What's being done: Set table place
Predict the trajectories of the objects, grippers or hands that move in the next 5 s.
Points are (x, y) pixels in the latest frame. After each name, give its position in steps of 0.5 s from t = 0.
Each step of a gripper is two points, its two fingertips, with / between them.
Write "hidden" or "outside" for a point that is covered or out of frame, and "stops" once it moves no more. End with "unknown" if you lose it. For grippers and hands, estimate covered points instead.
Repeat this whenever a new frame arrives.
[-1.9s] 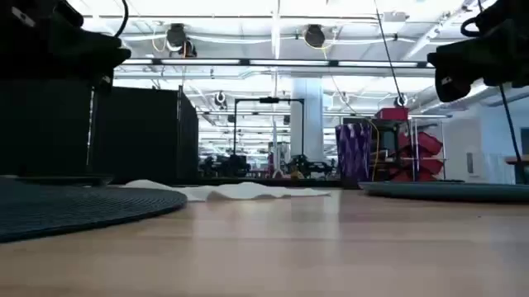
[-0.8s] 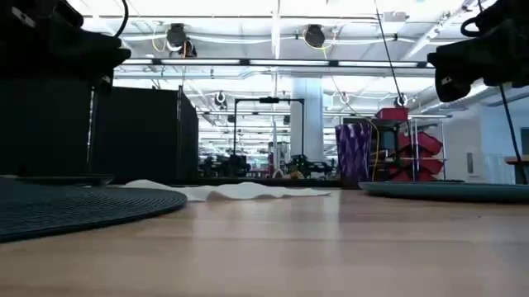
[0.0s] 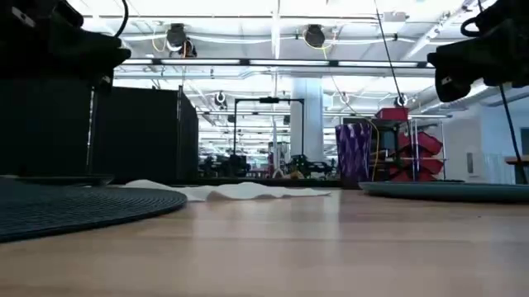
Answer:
left gripper: (130, 53)/(130, 55) (130, 53)/(130, 55) (130, 53)/(130, 55) (131, 52)/(131, 55) (134, 35)/(134, 38) outside outside (155, 26)/(158, 24) (111, 58)/(114, 56) (74, 108)/(79, 107) (55, 149)/(61, 148)
right gripper: (427, 57)/(428, 59) (427, 57)/(428, 59) (427, 57)/(428, 59) (427, 56)/(428, 59) (426, 32)/(427, 35) (416, 12)/(418, 15) (367, 12)/(369, 16) (293, 23)/(296, 27) (249, 66)/(253, 71) (225, 85)/(230, 90) (218, 86)/(223, 92)

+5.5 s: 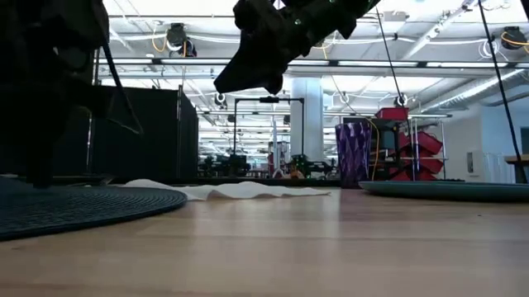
dark round woven placemat: (8, 202) (45, 203) (91, 203) (91, 203) (99, 205) (122, 207) (130, 208) (139, 208) (144, 209) stops
white paper napkin: (227, 191) (246, 190) (264, 190) (264, 190) (264, 190) (267, 190) stops
left gripper: (38, 187)/(45, 187) (80, 197)/(87, 197) (130, 186)/(135, 186) (87, 173)/(92, 172) (72, 198)/(82, 198) (80, 198)/(90, 198) (93, 189)/(101, 188) (105, 180)/(112, 179) (82, 175)/(88, 174) (38, 181)/(46, 181) (37, 186)/(44, 185)
right gripper: (214, 84)/(219, 92) (216, 86)/(221, 92) (240, 151)/(245, 153) (247, 192)/(252, 195) (244, 187)/(250, 189) (248, 186)/(256, 188) (246, 178)/(252, 180) (243, 171)/(248, 173) (257, 177)/(262, 179) (286, 191)/(291, 193) (296, 194)/(301, 196)

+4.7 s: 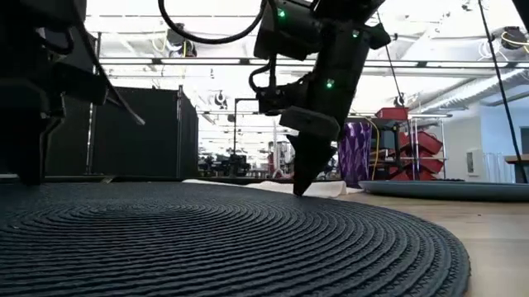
dark round woven placemat: (144, 209) (145, 209) (145, 209) (145, 209) (145, 209) (145, 209) (145, 209) (146, 210) (161, 212) (182, 212) (197, 212)
white paper napkin: (271, 188) (271, 188) (271, 188) (271, 188) (271, 188) (271, 188) (271, 188) (271, 188) (273, 188) (279, 188) (286, 188)
left gripper: (30, 185)/(38, 185) (41, 186)/(49, 186) (75, 123)/(81, 121) (88, 96)/(89, 96) (72, 126)/(61, 129) (55, 157)/(33, 162) (52, 176)/(25, 183) (62, 181)/(40, 185) (73, 179)/(62, 182) (92, 164)/(86, 167) (108, 148)/(103, 151)
right gripper: (295, 194)/(300, 196) (296, 195)/(302, 196) (324, 157)/(329, 159) (341, 140)/(347, 145) (341, 157)/(349, 166) (342, 173)/(352, 187) (340, 178)/(351, 197) (336, 172)/(347, 194) (335, 172)/(346, 193) (328, 172)/(340, 190) (318, 171)/(331, 186)

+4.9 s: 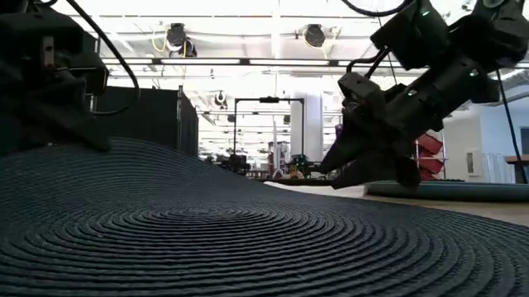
dark round woven placemat: (197, 212) (197, 212) (199, 212) (198, 213) (196, 212) (197, 212) (201, 212) (207, 211) (214, 207) (207, 208) (209, 208)
white paper napkin: (286, 188) (288, 189) (288, 189) (287, 189) (285, 189) (283, 190) (281, 190) (276, 189) (267, 187) stops
blue-grey plate: (456, 191) (441, 189) (435, 189) stops
left gripper: (108, 148)/(103, 151) (108, 148)/(103, 151) (112, 148)/(107, 151) (105, 146)/(100, 149) (93, 148)/(88, 150) (93, 148)/(88, 150) (93, 148)/(88, 150) (93, 148)/(88, 150) (88, 145)/(83, 148) (66, 139)/(60, 142) (57, 147)/(50, 149)
right gripper: (319, 171)/(332, 186) (313, 172)/(327, 186) (284, 138)/(295, 153) (259, 176)/(273, 184) (246, 175)/(261, 181) (249, 187)/(263, 190) (244, 186)/(258, 189) (237, 185)/(251, 189) (227, 185)/(240, 189) (232, 185)/(245, 188) (223, 178)/(235, 183)

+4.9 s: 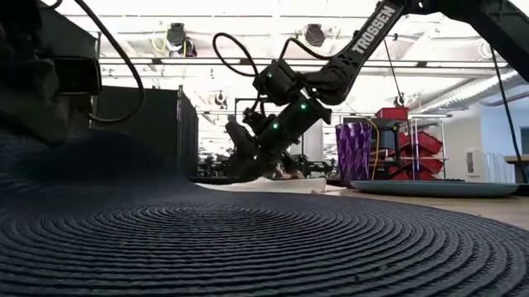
dark round woven placemat: (207, 208) (217, 210) (219, 210) (213, 210) (211, 212) (210, 212) (211, 214) (213, 214) (246, 214) (260, 214) (264, 213)
left gripper: (58, 143)/(51, 144) (53, 166)/(45, 167) (61, 156)/(54, 158) (47, 129)/(40, 130) (47, 129)/(40, 131) (47, 130)/(40, 131) (48, 130)/(40, 132) (49, 130)/(41, 132) (95, 135)/(88, 138) (127, 140)/(122, 143) (132, 133)/(126, 137)
right gripper: (223, 178)/(235, 182) (220, 175)/(234, 186) (232, 186)/(244, 189) (233, 186)/(246, 188) (222, 170)/(232, 174) (228, 183)/(239, 187) (240, 186)/(252, 188) (228, 152)/(240, 158) (269, 121)/(280, 124) (298, 115)/(308, 116) (301, 117)/(312, 117)

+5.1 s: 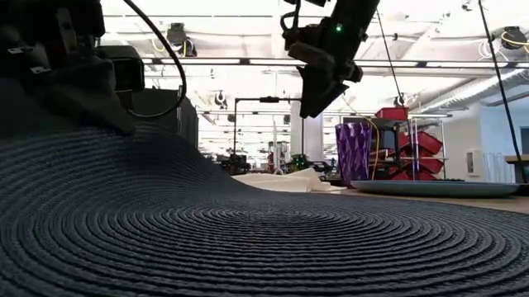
blue-grey plate: (435, 189) (435, 189) (435, 189) (435, 189) (435, 189) (435, 189) (435, 189) (431, 189) (427, 159) (375, 127) (323, 101)
left gripper: (133, 132)/(127, 135) (127, 155)/(103, 165) (134, 120)/(89, 130) (156, 80)/(152, 87) (163, 70)/(157, 78) (164, 77)/(159, 83) (171, 83)/(165, 88) stops
right gripper: (302, 117)/(312, 117) (307, 119)/(317, 118) (322, 123)/(328, 120) (396, 128)/(407, 129) (398, 130)/(408, 139) (426, 169)/(431, 171) (443, 180)/(447, 195) (432, 183)/(435, 194) (412, 125)/(414, 134) (366, 67)/(368, 76) (323, 21)/(326, 30)

